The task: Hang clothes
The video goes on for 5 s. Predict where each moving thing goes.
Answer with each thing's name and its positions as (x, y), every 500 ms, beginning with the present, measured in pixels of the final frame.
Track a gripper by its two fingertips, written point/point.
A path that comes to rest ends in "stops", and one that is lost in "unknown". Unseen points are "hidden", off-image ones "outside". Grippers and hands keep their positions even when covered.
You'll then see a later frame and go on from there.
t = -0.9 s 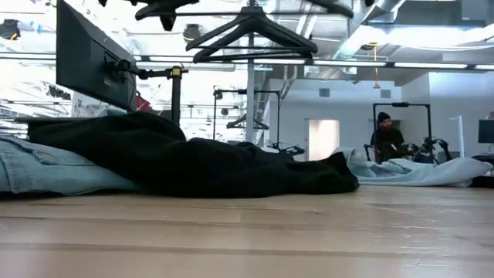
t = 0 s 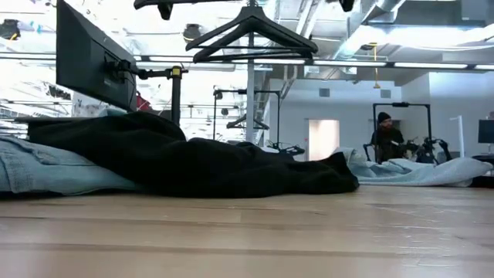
black clothes hanger: (241, 0) (239, 0) (236, 4) (238, 14) (242, 20) (244, 18) (252, 37) stops
left gripper: (185, 0)/(188, 0) (183, 0)/(186, 0) (174, 8)/(177, 12) (164, 16)/(163, 21) (159, 18)/(154, 25) (169, 18)/(165, 27) (168, 17)/(164, 27) (170, 15)/(167, 25) (176, 24)/(174, 29) outside outside
right gripper: (323, 0)/(326, 0) (315, 0)/(318, 0) (298, 4)/(298, 7) (289, 11)/(287, 17) (284, 16)/(281, 22) (275, 19)/(273, 25) (286, 32)/(285, 38) (350, 10)/(352, 25) (407, 31)/(406, 38) (399, 66)/(398, 71) (380, 95)/(381, 100)

